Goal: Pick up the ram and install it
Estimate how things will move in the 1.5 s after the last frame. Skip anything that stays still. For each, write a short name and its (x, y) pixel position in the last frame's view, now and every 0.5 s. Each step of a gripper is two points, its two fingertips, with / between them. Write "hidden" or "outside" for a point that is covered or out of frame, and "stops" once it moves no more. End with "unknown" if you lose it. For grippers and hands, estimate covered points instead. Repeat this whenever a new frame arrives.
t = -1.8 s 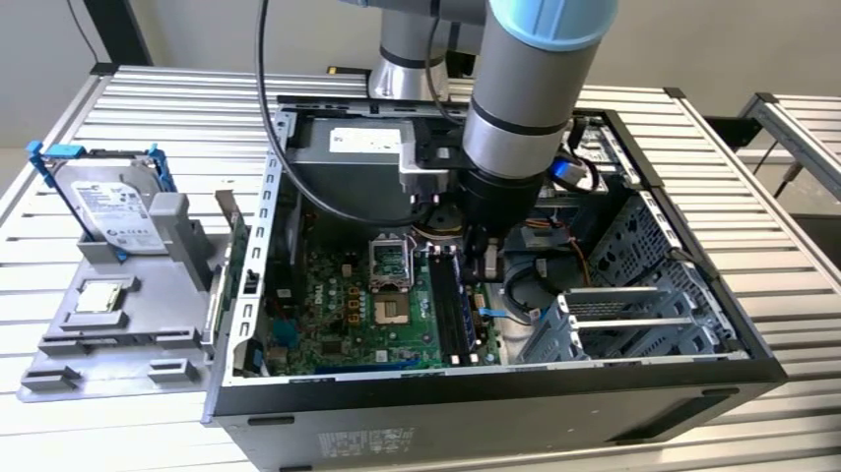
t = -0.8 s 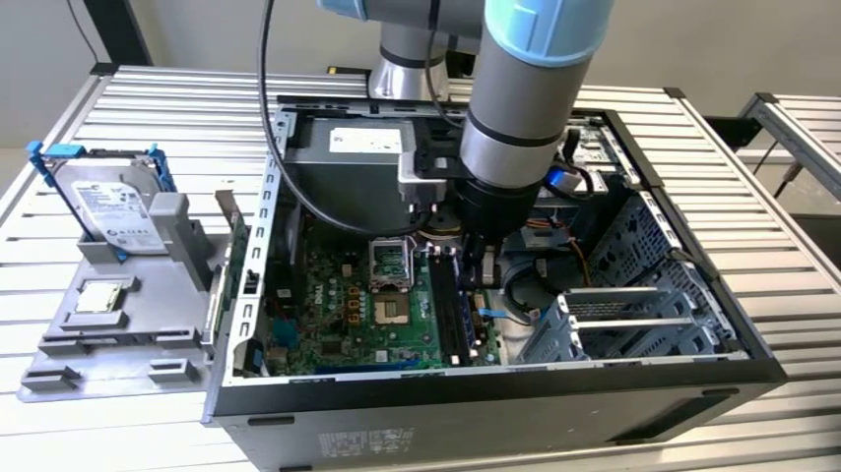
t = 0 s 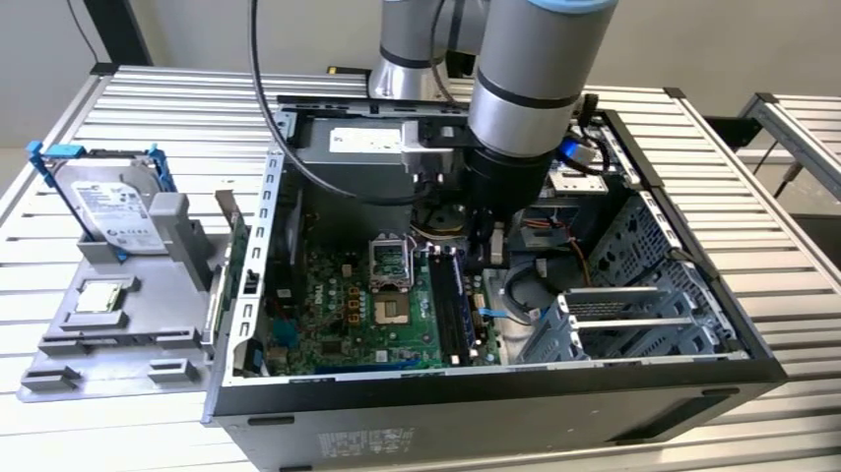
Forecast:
robot gripper: (473, 275)/(473, 270) (475, 269)/(475, 264) (478, 263)/(478, 258) (480, 258)/(480, 253)

